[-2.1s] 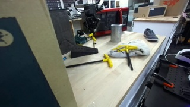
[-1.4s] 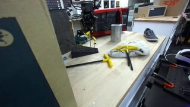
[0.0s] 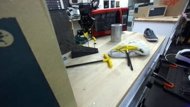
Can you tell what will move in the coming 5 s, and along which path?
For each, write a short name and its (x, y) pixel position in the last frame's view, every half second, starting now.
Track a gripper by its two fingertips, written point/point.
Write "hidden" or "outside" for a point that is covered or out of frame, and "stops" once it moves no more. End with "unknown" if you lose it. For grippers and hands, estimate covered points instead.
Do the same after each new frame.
small yellow T-handle hex key: (87, 39) (86, 40) (85, 40) (86, 40) (86, 39) (86, 38) (88, 39) (89, 40) (91, 40) stops
gripper: (87, 34)/(89, 34) (86, 36)/(88, 36) (86, 36)/(88, 36) (86, 36)/(88, 36) (86, 35)/(88, 35) (86, 34)/(88, 34) (88, 36)/(90, 36) (89, 36)/(91, 36) (91, 37)/(93, 36) (92, 36)/(94, 36) (92, 35)/(94, 35)

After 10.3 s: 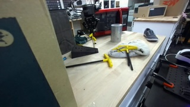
gripper: (92, 35)/(93, 35) (92, 36)/(93, 36) (91, 36)/(92, 35) (90, 36)/(92, 36) (90, 36)/(92, 36) (91, 37)/(92, 37) (91, 37)/(92, 37) (91, 38)/(92, 38) (89, 38)/(93, 38) (85, 36)/(95, 35) (82, 33)/(93, 32)

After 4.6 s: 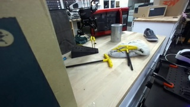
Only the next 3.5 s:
gripper: (84, 35)/(94, 35) (82, 32)/(93, 31) (87, 25)/(96, 25) (94, 19)/(100, 17) (100, 15)/(102, 13) (104, 16)/(102, 14) stops

